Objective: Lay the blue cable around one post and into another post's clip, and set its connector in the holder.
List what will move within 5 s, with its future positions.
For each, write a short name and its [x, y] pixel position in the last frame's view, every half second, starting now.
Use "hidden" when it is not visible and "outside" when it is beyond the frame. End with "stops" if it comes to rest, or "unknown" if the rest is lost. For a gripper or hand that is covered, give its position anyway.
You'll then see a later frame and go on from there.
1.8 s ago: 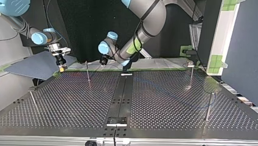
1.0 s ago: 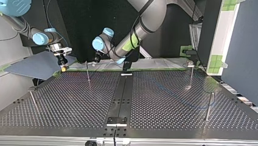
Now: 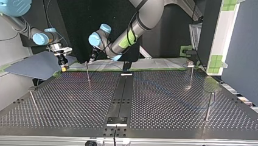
robot's left gripper: [92, 61] [95, 62] [99, 68] [108, 67] [112, 64] [116, 62] [122, 61] [125, 58] [131, 54] [140, 47] [144, 41]
robot's right gripper: [65, 68] [66, 68] [60, 68] [58, 70] [59, 70] [60, 70] stops

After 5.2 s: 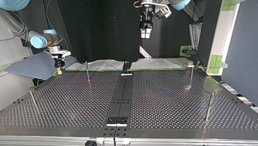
blue cable with connector: [154, 85] [154, 85] [154, 85] [154, 85] [151, 84] [146, 82] [145, 82] [144, 82] [142, 83] [140, 83] [139, 83]
robot's left gripper: [145, 37] [152, 26] [158, 18] [151, 21] stops
robot's right gripper: [61, 71] [62, 71] [62, 71] [62, 71] [57, 73] [49, 81] [54, 87] [48, 84] [44, 82] [42, 83] [34, 83]

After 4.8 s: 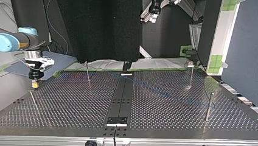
robot's right gripper: [37, 83] [31, 83] [30, 83] [34, 83] [34, 84] [31, 85] [35, 85] [34, 87] [36, 86] stops

